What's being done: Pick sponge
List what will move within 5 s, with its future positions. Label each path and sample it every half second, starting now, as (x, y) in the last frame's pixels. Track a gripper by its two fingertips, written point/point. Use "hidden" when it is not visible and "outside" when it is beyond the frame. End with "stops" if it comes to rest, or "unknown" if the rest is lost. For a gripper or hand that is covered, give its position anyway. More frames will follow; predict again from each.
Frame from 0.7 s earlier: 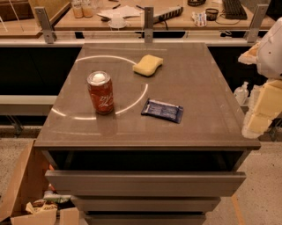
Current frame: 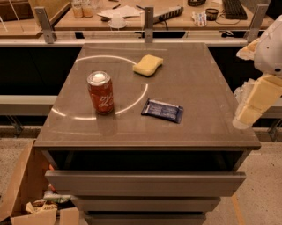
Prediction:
robot gripper: (238, 126)/(238, 55) (216, 103)/(227, 57) (193, 81)/(216, 59) (191, 81)/(213, 58) (182, 78)/(204, 56) (169, 77)/(191, 56) (155, 82)/(176, 62) (144, 81)/(162, 61) (136, 78)/(151, 58) (137, 74)/(146, 60) (138, 71)/(143, 62)

